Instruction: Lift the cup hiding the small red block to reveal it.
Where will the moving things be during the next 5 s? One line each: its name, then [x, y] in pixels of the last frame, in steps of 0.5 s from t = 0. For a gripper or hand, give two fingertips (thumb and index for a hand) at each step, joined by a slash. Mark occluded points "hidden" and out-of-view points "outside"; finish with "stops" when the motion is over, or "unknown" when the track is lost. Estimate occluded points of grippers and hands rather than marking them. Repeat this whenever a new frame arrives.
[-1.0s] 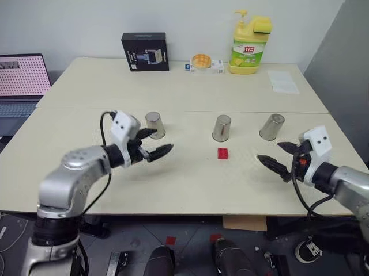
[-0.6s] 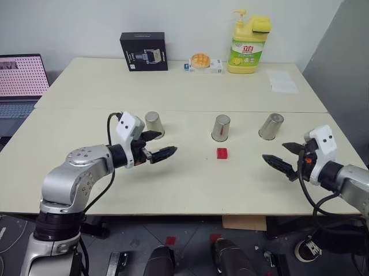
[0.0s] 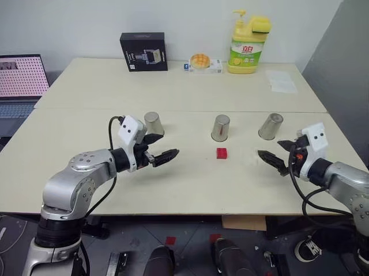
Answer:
steel cup: [221, 128] [221, 128] [221, 128] [224, 128] [206, 127] [160, 127] [162, 127] [164, 126] [166, 125] [160, 108] [141, 124]
steel cup: [154, 125] [154, 125] [154, 125] [154, 125] [171, 126] [214, 128] stops
small red block: [222, 154] [222, 154] [222, 154] [222, 154] hidden hidden hidden hidden hidden [167, 132] [168, 131]
left gripper: [164, 136]/[179, 151] [156, 135]/[172, 150] [156, 136]/[172, 150] [154, 141]/[170, 155] [153, 141]/[170, 156] [152, 137]/[168, 152] [153, 133]/[170, 144] [156, 128]/[174, 134] [160, 124]/[179, 125] [153, 106]/[173, 108] [133, 121]/[152, 122]
right gripper: [277, 142]/[257, 151] [272, 141]/[252, 151] [272, 144]/[252, 153] [267, 144]/[247, 152] [265, 142]/[246, 151] [263, 139]/[244, 150] [251, 138]/[234, 151] [236, 137]/[220, 154] [221, 135]/[206, 156] [222, 136]/[207, 155] [217, 136]/[202, 156]
hand on the left: outside outside [232, 119]/[214, 114] [233, 130]/[213, 132] [215, 132]/[196, 133] [170, 133]/[151, 132] outside outside outside [358, 139]/[352, 136] [347, 128]/[341, 125]
hand on the right: outside outside outside outside [174, 117]/[167, 126] [220, 122]/[205, 132] outside outside outside outside outside

